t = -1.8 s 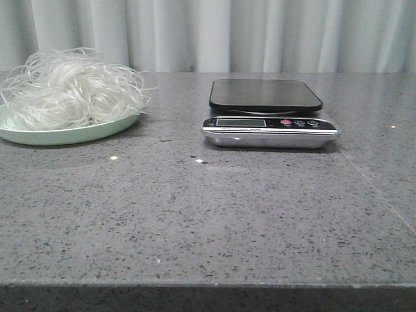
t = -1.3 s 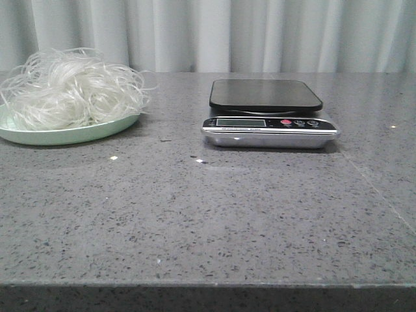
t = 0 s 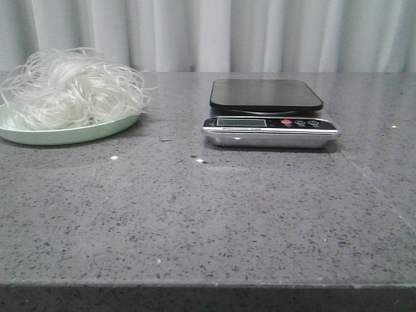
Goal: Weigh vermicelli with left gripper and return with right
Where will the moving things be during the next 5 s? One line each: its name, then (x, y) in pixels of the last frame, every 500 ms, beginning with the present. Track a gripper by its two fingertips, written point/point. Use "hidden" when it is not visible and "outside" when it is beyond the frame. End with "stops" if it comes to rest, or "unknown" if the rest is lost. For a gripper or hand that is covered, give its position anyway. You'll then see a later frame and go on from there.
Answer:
white vermicelli bundle: (74, 92) (74, 93) (74, 93) (75, 98) (74, 91) (90, 51) (171, 4) (265, 42) (271, 68) stops
left gripper: outside outside (49, 60)/(99, 66) (64, 84)/(88, 88) (73, 75)/(82, 75) (73, 63)/(82, 63) outside (265, 38)/(274, 36) (265, 50)/(274, 49) outside outside

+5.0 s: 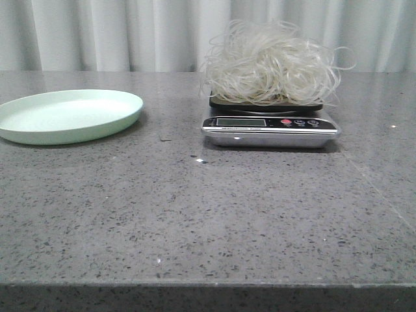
white vermicelli bundle: (273, 67) (273, 67) (273, 67) (273, 67) (273, 67) (273, 67) (273, 67) (273, 69) (271, 68) (275, 39) hidden
right gripper: outside outside outside outside outside outside outside (244, 66)/(291, 56) (250, 64)/(266, 62) (261, 24)/(275, 23) outside

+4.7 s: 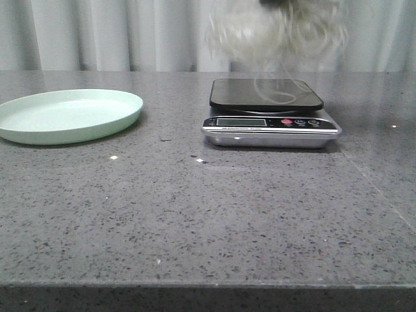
white vermicelli bundle: (276, 27) hidden (57, 48) (56, 94) stops
right gripper: (265, 8)/(278, 8) outside (49, 26)/(62, 26) (44, 72)/(63, 71) (33, 51)/(81, 51) outside outside outside outside outside outside

